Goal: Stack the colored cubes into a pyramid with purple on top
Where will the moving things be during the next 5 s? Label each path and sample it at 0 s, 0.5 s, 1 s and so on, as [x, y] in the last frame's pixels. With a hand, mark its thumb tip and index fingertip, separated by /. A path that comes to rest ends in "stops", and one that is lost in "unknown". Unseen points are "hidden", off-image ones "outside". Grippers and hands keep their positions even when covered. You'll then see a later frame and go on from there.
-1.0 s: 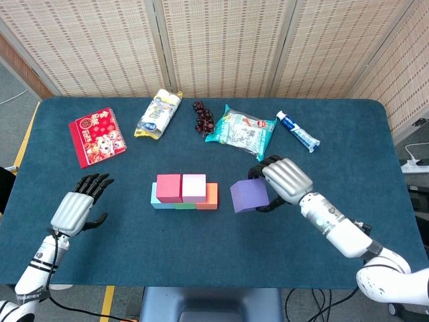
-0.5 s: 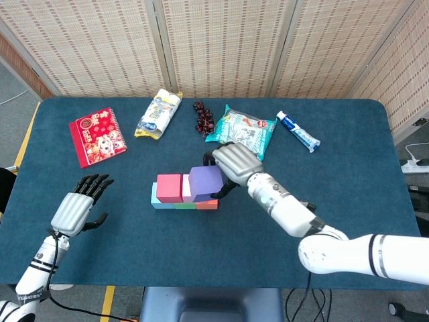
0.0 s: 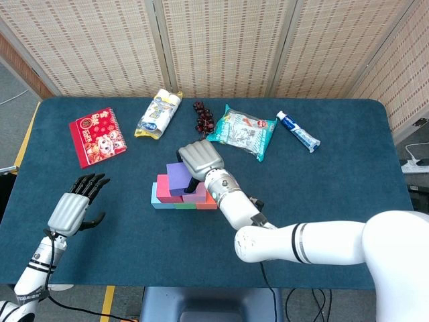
left robot hand: [104, 213]/[109, 179] [101, 214]/[106, 180] [99, 215]/[104, 181] [98, 215]/[102, 181] [98, 216]/[102, 182] [99, 216]/[103, 182] [99, 217]/[103, 182] [101, 216]/[105, 182] [114, 222]/[123, 192] [121, 226]/[132, 194] [122, 229]/[134, 197]
right robot hand: [186, 191]/[179, 161] [183, 190]/[177, 161] [179, 191]/[174, 162] [178, 192]/[173, 163] [179, 193]/[174, 163] [181, 193]/[176, 162] [182, 195]/[170, 148] [186, 193]/[175, 144] [226, 192]/[214, 146] [249, 205]/[233, 166] [248, 216]/[231, 181]

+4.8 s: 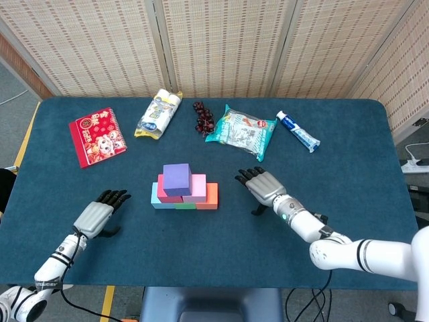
left robot hand: [120, 228]/[131, 196] [126, 230]/[138, 199] [134, 230]/[146, 200] [138, 231]/[149, 200] [136, 230]/[148, 200] [135, 227]/[147, 194] [138, 226]/[152, 193] [142, 225]/[154, 193] stops
right robot hand: [252, 213]/[235, 177] [243, 221]/[225, 187] [238, 224]/[221, 191] [234, 224]/[218, 191] [237, 223]/[220, 189] [235, 220]/[217, 183] [226, 220]/[208, 184] [222, 221]/[204, 184] [221, 222]/[204, 184] [222, 222]/[204, 184] [225, 221]/[208, 183]

